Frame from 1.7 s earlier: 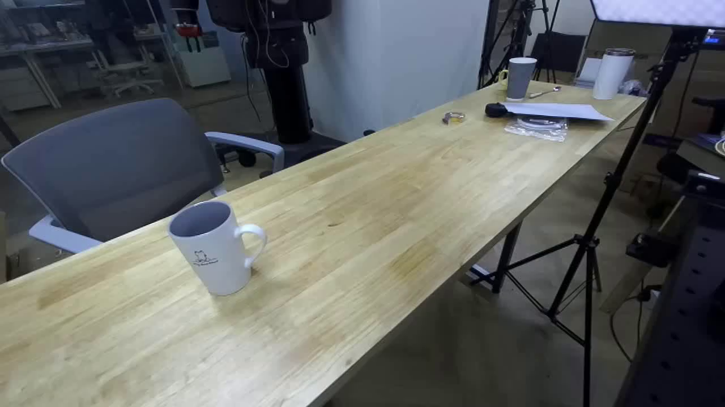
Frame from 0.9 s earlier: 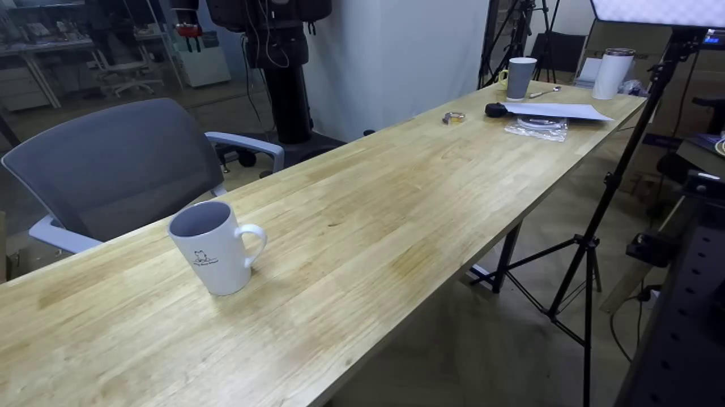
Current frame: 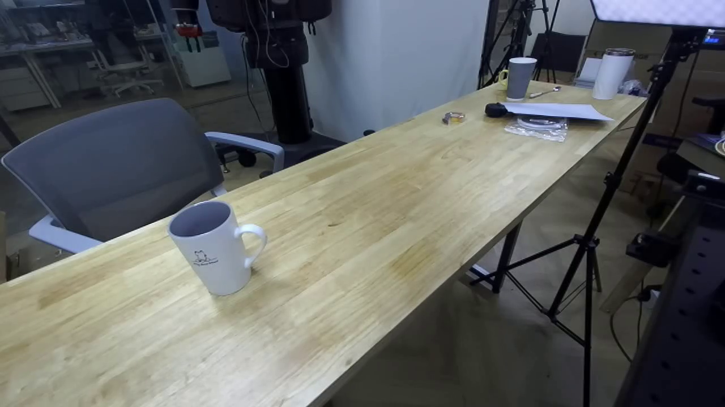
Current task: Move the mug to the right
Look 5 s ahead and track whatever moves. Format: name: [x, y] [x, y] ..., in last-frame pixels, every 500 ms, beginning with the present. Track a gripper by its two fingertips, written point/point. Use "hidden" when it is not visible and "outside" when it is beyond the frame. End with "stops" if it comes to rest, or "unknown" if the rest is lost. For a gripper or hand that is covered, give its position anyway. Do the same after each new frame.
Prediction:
gripper: outside outside outside outside outside outside [231, 22]/[154, 33] [177, 88]/[91, 120] [127, 110]/[30, 148] [117, 110]/[23, 147] [119, 113]/[26, 150]

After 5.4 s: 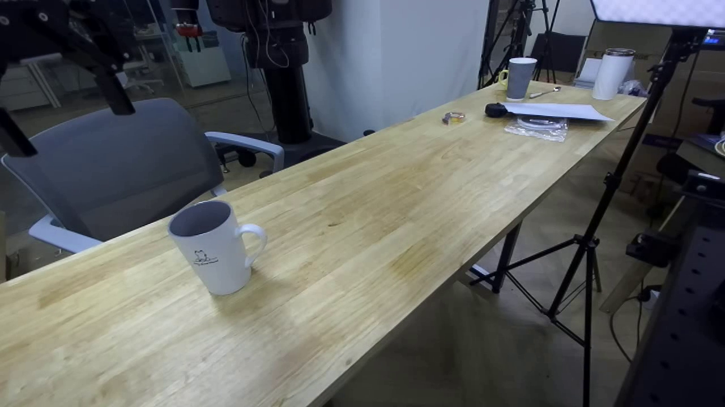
white mug with printed logo: [216, 248] [216, 248] [216, 248] [216, 248] [216, 248] [216, 248] [216, 248] [216, 248] [218, 246] [226, 241] [234, 230]
gripper: [120, 114]/[27, 151] [134, 136]/[50, 177] [162, 172]/[93, 218] [203, 188]/[151, 230] [227, 202]/[184, 244] [216, 209]/[174, 253] [215, 215]/[174, 257] [213, 219]/[173, 260] [211, 232]/[188, 257] [213, 245]/[208, 250] [219, 234]/[215, 238]

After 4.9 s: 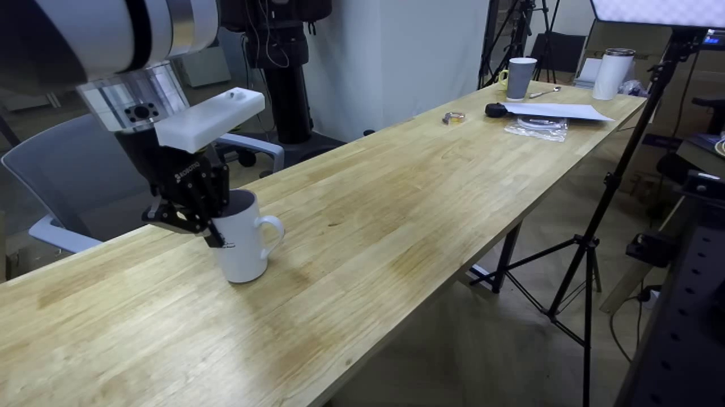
white mug with printed logo: [237, 235] [229, 218] [246, 218] [301, 210] [361, 196] [391, 180] [387, 186] [385, 199] [385, 205] [390, 211] [391, 217]
gripper: [221, 239]/[217, 243] [210, 221]/[206, 225] [228, 222]/[224, 226] [288, 216]/[285, 220] [349, 201]/[347, 204] [377, 184]/[375, 187] [373, 187]/[370, 190] [369, 203]/[366, 206] [369, 206]/[366, 209] [375, 212]/[371, 216] [378, 218]/[375, 221]

